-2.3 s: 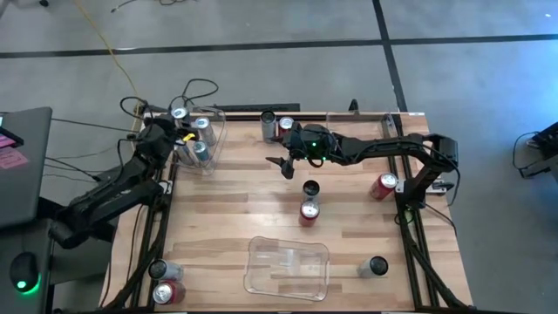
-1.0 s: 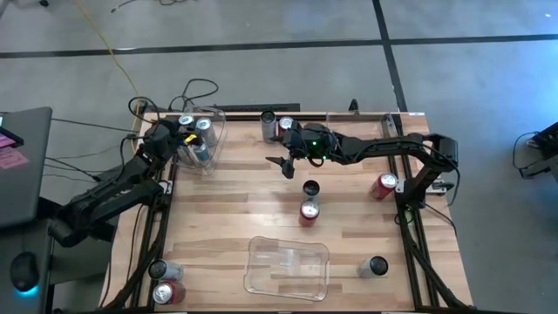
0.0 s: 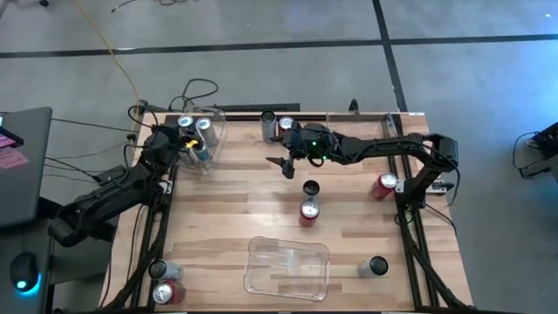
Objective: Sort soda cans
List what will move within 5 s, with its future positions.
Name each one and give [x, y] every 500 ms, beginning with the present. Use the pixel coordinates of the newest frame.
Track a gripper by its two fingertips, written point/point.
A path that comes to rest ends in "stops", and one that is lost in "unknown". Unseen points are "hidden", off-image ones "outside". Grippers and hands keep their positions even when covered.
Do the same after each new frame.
robot's left gripper: [182, 118]/[194, 121] [181, 118]/[195, 122] [183, 119]/[197, 123] [184, 120]/[197, 123] [183, 121]/[198, 125] [182, 120]/[199, 125] [180, 115]/[197, 120] [195, 118]/[208, 129] [207, 115]/[218, 128] [217, 110]/[228, 124] [219, 104]/[230, 120]
robot's right gripper: [266, 159]/[270, 141] [266, 159]/[270, 141] [266, 159]/[270, 141] [266, 159]/[270, 141] [266, 159]/[270, 141] [266, 159]/[270, 141] [266, 155]/[271, 137] [285, 135]/[295, 120] [292, 131]/[301, 118] [281, 127]/[290, 115] [281, 131]/[291, 118]

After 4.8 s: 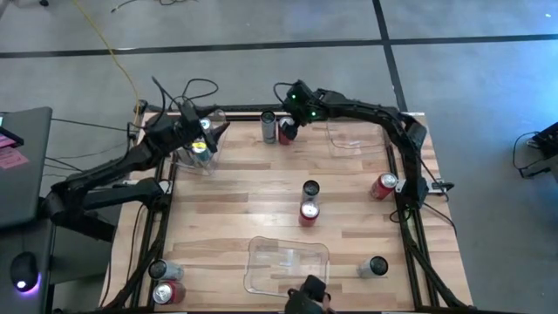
red soda can: [286, 131] [286, 131] [286, 131] [287, 132] [292, 138] [297, 145] [302, 150] stops
robot's right gripper: [281, 131]/[290, 119] [281, 131]/[291, 118] [283, 131]/[290, 119] [288, 133]/[293, 124] [295, 136]/[301, 127] [303, 147]/[309, 137] [302, 151]/[308, 141] [301, 155]/[310, 141] [296, 153]/[305, 139] stops

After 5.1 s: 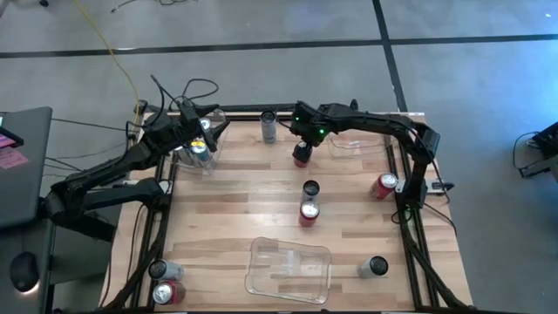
red soda can: [302, 154] [302, 154] [308, 147] [311, 138] [332, 120] [342, 119] [343, 124] stops
robot's right gripper: [297, 156]/[305, 143] [299, 154]/[306, 142] [300, 150]/[308, 138] [305, 139]/[313, 127] [325, 115]/[336, 105] [336, 115]/[348, 108] [335, 119]/[347, 113] [332, 118]/[346, 111] [334, 116]/[349, 108] [351, 123]/[367, 116] [360, 150]/[378, 140]

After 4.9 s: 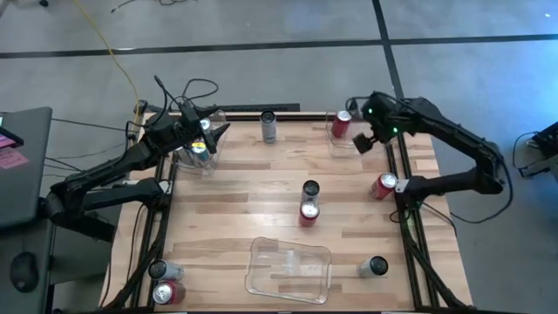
red soda can: [384, 186] [384, 186] [384, 186] [384, 186] [382, 187] [375, 186] [371, 186] [369, 186] [354, 163] [348, 140] [350, 140]
robot's right gripper: [358, 145]/[376, 136] [367, 166]/[386, 156] [375, 190]/[394, 181] [380, 188]/[400, 181] [375, 182]/[395, 177] [372, 187]/[391, 180] [363, 183]/[380, 177] [362, 181]/[375, 176] [353, 159]/[366, 153] [346, 130]/[359, 126] [342, 120]/[355, 115]

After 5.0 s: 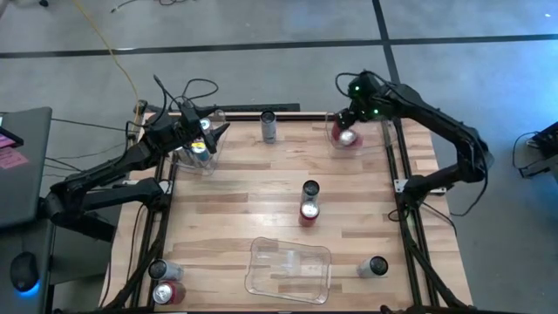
red soda can: [341, 126] [342, 127] [342, 127] [342, 127] [331, 140] [326, 146] [326, 147] [331, 143] stops
red soda can: [350, 140] [352, 143] [353, 144] [351, 144] [339, 154] [336, 162] [336, 161] [345, 160] stops
clear plastic bin: [358, 135] [358, 135] [358, 135] [358, 135] [351, 143] [345, 150] [345, 151] [350, 149] stops
robot's right gripper: [342, 120]/[355, 115] [349, 127]/[362, 122] [355, 139]/[368, 134] [353, 149]/[365, 145] [342, 163]/[354, 158] [337, 164]/[347, 155] [331, 166]/[336, 153] [347, 164]/[352, 151] [356, 157]/[361, 144] [353, 162]/[358, 145] [349, 166]/[352, 149]

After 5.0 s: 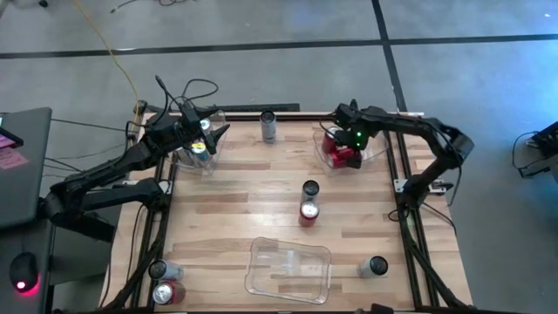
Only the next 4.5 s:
red soda can: [344, 157] [336, 158] [330, 159] [331, 158] [331, 157] [310, 161] [289, 166] [276, 166] [274, 161] [272, 157]
robot's left gripper: [220, 109]/[230, 124] [220, 109]/[230, 124] [220, 109]/[230, 124] [220, 109]/[230, 124] [220, 109]/[230, 124] [243, 129]/[244, 150] [260, 138]/[260, 161] [265, 150]/[261, 175] stops
robot's right gripper: [349, 166]/[352, 149] [342, 166]/[345, 152] [335, 170]/[340, 155] [336, 168]/[339, 156] [339, 164]/[343, 150] [318, 155]/[321, 140] [284, 174]/[285, 156] [274, 173]/[275, 156] [272, 169]/[274, 151] [272, 168]/[273, 149]

